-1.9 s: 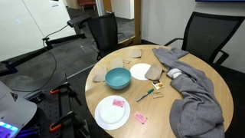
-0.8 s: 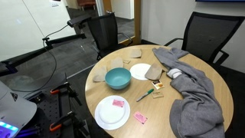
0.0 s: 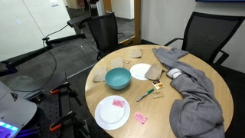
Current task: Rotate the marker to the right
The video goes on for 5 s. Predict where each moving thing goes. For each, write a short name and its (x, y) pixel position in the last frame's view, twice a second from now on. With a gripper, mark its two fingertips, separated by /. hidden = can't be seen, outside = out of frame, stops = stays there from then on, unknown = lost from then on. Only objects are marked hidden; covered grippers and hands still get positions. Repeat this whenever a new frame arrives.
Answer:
gripper: (96, 16)/(89, 9) (118, 32)/(109, 26) (133, 49)/(121, 43) (147, 63)/(134, 56) (150, 77)/(138, 69) (152, 85)/(140, 76) (150, 91)/(140, 81) (150, 91)/(140, 81) (152, 91)/(142, 82) (149, 94)/(140, 85) (150, 96)/(140, 87)

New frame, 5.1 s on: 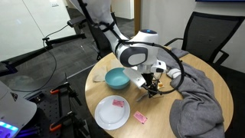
green-capped marker: (145, 95) (145, 95) (145, 94) (145, 93) (141, 88) (140, 87) (140, 88) (141, 90) (139, 89) (140, 92) (141, 95)
gripper: (150, 97)/(140, 88) (149, 97)/(143, 92) (147, 94)/(146, 93) (148, 94)/(146, 92) (144, 88)/(143, 87) (143, 88)/(142, 86) (142, 88)/(142, 86) (141, 92)/(142, 90) (139, 91)/(140, 89) (138, 94)/(139, 92) (141, 97)/(143, 95)

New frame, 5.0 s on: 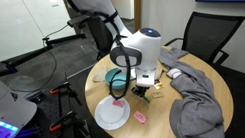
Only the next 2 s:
green-capped marker: (141, 95) (141, 100) (139, 101) stops
gripper: (141, 97)/(143, 95) (141, 99)/(147, 95) (141, 98)/(152, 89) (134, 94)/(147, 82) (128, 86)/(140, 71)

